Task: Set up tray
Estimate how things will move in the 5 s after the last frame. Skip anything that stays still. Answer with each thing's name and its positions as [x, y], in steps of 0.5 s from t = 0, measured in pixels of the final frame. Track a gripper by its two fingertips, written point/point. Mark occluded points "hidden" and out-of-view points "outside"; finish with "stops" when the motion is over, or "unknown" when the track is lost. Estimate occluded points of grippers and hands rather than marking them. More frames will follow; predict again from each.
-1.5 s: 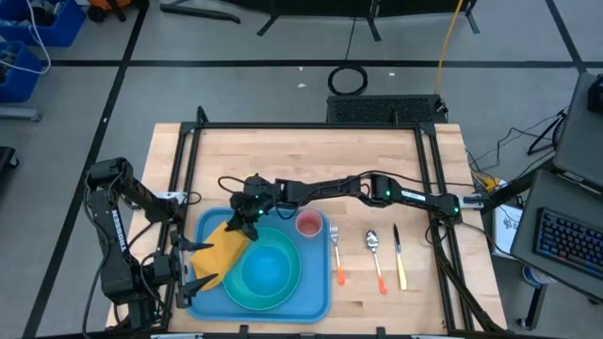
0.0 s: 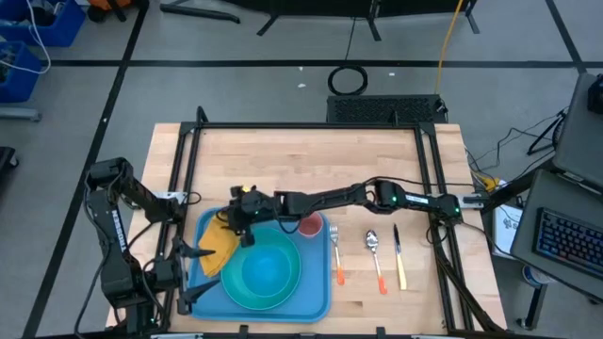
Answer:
small blue bowl: [266, 270] [266, 270] [266, 270] [266, 270] [266, 270] [266, 270] [266, 271] [268, 273] [269, 276] [254, 284] [265, 286]
robot's left gripper: [216, 252]/[219, 281] [216, 253]/[220, 282] [217, 252]/[221, 281] [227, 249]/[233, 274] [236, 241]/[246, 265] [245, 223]/[258, 244] [245, 236]/[252, 259] [248, 254]/[252, 278] [250, 263]/[251, 288] [234, 252]/[239, 274] [224, 249]/[230, 272]
robot's right gripper: [221, 224]/[219, 212] [225, 206]/[226, 194] [227, 202]/[228, 190] [243, 214]/[242, 203] [285, 221]/[284, 211] [311, 230]/[310, 220] stops

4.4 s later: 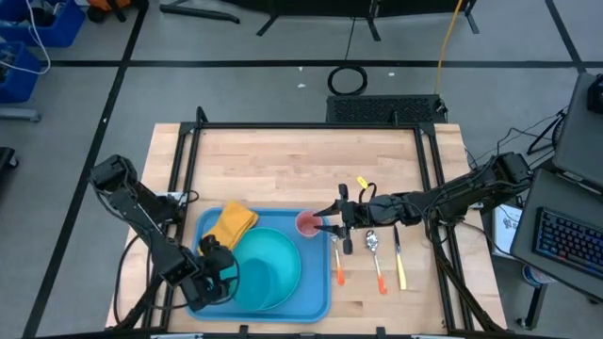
yellow cloth napkin: [226, 234] [226, 234] [226, 234] [226, 234] [226, 234] [229, 234] [234, 234] [238, 234] stops
small blue bowl: [250, 283] [270, 284] [246, 291] [238, 292] [235, 292] [241, 292] [251, 290] [261, 288] [265, 287] stops
green plate: [261, 268] [260, 268] [256, 269] [250, 273] [247, 275] [252, 274] [261, 272] [270, 271] stops
robot's left gripper: [232, 254]/[237, 277] [226, 248]/[232, 271] [210, 250]/[218, 271] [204, 252]/[212, 273] [194, 250]/[202, 272] [191, 258]/[201, 278] [208, 260]/[218, 279] [220, 252]/[228, 272] [219, 256]/[225, 270] [225, 259]/[228, 267] [226, 260]/[229, 269]

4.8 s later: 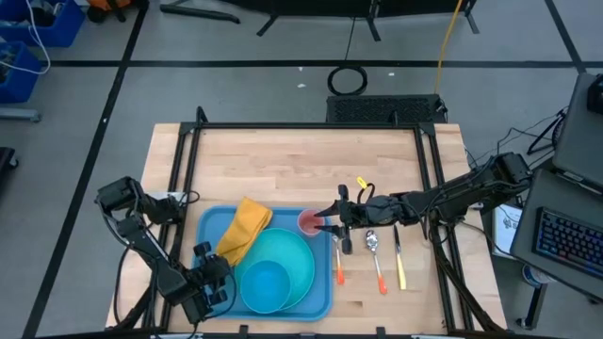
yellow cloth napkin: [241, 233] [241, 233] [241, 233] [241, 233] [241, 233] [236, 234] [223, 241] [217, 254] [214, 260] stops
robot's left gripper: [226, 260]/[229, 269] [224, 256]/[230, 270] [224, 257]/[230, 273] [224, 255]/[230, 270] [228, 249]/[234, 264] [229, 252]/[229, 253] [203, 258]/[203, 259] [215, 279]/[215, 280] [208, 281]/[209, 284] [207, 279]/[208, 282] [197, 274]/[204, 292]

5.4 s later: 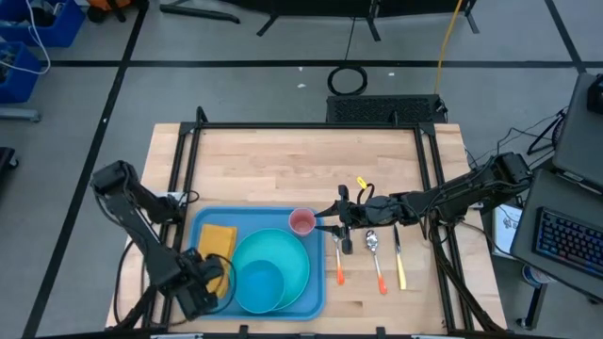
robot's left gripper: [204, 269]/[212, 293] [203, 244]/[212, 265] [195, 236]/[205, 255] [208, 246]/[215, 268] [202, 227]/[213, 246] [205, 231]/[216, 248] [196, 230]/[209, 247] [203, 228]/[215, 245] [220, 249]/[226, 271] [234, 307]/[225, 334] [245, 313]/[237, 337]

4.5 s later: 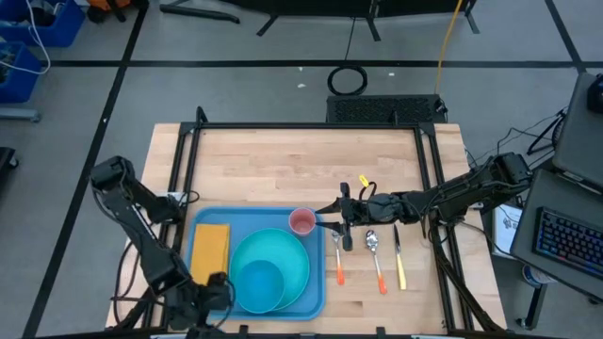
small blue bowl: [259, 286] [266, 285] [270, 282] [273, 279] [274, 277] [275, 274] [276, 272] [277, 272] [277, 272] [275, 271] [271, 268]
robot's left gripper: [234, 307]/[225, 334] [245, 313]/[237, 337] [257, 324]/outside [262, 304]/[257, 330] [261, 303]/[255, 330] [258, 294]/[254, 321] [254, 290]/[252, 316] [251, 292]/[250, 318] [252, 291]/[250, 317] [253, 290]/[251, 316] [252, 285]/[252, 310]
robot's right gripper: [315, 222]/[315, 213] [315, 222]/[315, 213] [315, 222]/[315, 213] [315, 222]/[315, 213] [321, 243]/[319, 234] [326, 277]/[324, 270] [313, 290]/[311, 282] [305, 286]/[303, 278] [303, 285]/[301, 277] [300, 282]/[298, 274] [296, 276]/[296, 268]

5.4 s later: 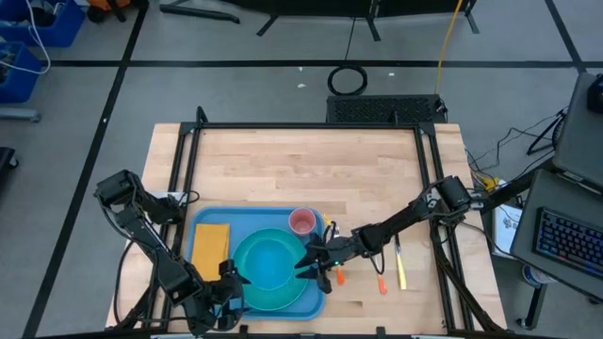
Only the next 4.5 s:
robot's left gripper: [252, 284]/[252, 310] [245, 283]/[246, 307] [244, 266]/[248, 290] [249, 276]/[250, 301] [247, 281]/[246, 307] [250, 282]/[249, 309] [229, 260]/[230, 290] [189, 244]/[185, 276] [200, 243]/[192, 270] [208, 237]/[198, 260]
robot's right gripper: [295, 275]/[295, 268] [300, 282]/[298, 274] [301, 283]/[298, 275] [301, 283]/[298, 275] [318, 265]/[316, 254] [376, 235]/[372, 225] [385, 232]/[380, 222] [384, 232]/[379, 222] [380, 227]/[377, 217] [380, 228]/[376, 218]

